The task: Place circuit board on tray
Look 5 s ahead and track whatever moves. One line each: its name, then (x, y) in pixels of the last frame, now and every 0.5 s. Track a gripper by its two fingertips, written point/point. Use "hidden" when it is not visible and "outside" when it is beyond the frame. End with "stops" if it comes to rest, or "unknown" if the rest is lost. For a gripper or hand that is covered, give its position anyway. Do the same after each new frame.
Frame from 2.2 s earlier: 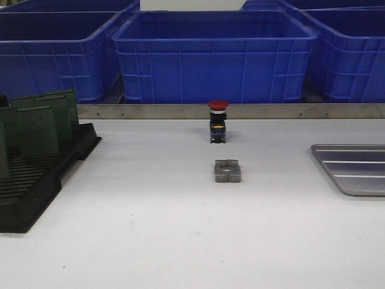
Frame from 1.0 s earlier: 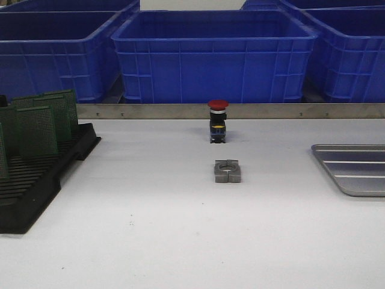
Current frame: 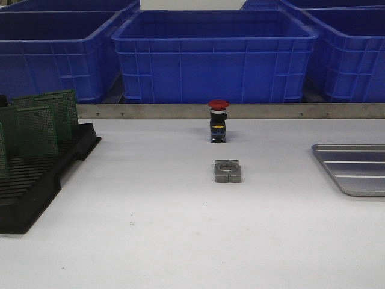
green circuit board: (2, 152) (2, 152) (2, 152) (2, 151) (6, 140) (61, 93) (142, 59) (162, 61) (182, 64) stops
robot's left gripper: outside outside (1, 123)/outside outside outside (62, 63)/(62, 63) (155, 31)/(155, 31) (185, 32)/(185, 32) stops
robot's right gripper: outside outside outside outside outside outside outside outside outside outside (265, 30)/(278, 22)

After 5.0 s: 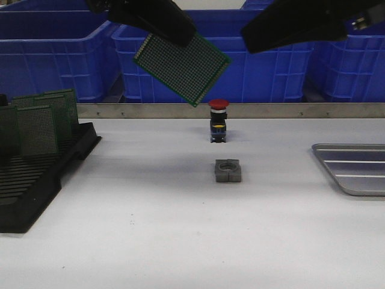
green circuit board: (182, 64) (181, 65) (229, 83) (290, 106) (351, 129) (353, 161) (351, 169) stops
green circuit board: (37, 132) (37, 132) (37, 132) (37, 132) (37, 132) (37, 132) (37, 132) (37, 132) (33, 131) (70, 88) (148, 61)
robot's left gripper: (185, 33)/(185, 33) (185, 33)/(185, 33) (185, 34)/(185, 34) outside outside (111, 11)/(105, 20) (35, 53)/(26, 66) (48, 107)/(41, 120) (41, 126)/(41, 127) (62, 83)/(61, 83) (165, 42)/(164, 43)
robot's right gripper: (265, 30)/(278, 22) (192, 76)/(201, 70) (193, 73)/(193, 73) (278, 82)/(278, 82) (368, 133)/(369, 133) (368, 133)/outside (374, 127)/outside (374, 126)/outside (373, 126)/outside (367, 94)/outside (281, 50)/(299, 42)

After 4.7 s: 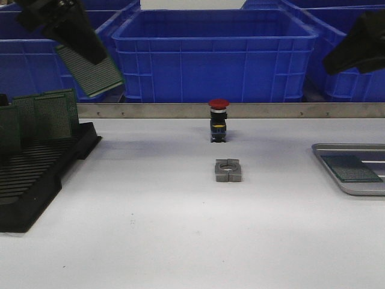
green circuit board: (89, 66) (186, 58) (207, 52) (208, 51) (303, 92) (360, 148) (359, 156) (359, 163) stops
robot's left gripper: (101, 56)/(101, 56) (196, 43)/(196, 43) (219, 35)/(219, 35) (220, 32)/(219, 35) (187, 5)/(186, 13) (178, 5)/(177, 13) outside outside outside outside outside
robot's right gripper: (341, 63)/(366, 66) (249, 55)/(266, 44) (225, 74)/(239, 65) (227, 69)/(227, 69) (309, 108)/(310, 108) (365, 162)/(369, 164) outside (381, 34)/(381, 34) outside outside outside

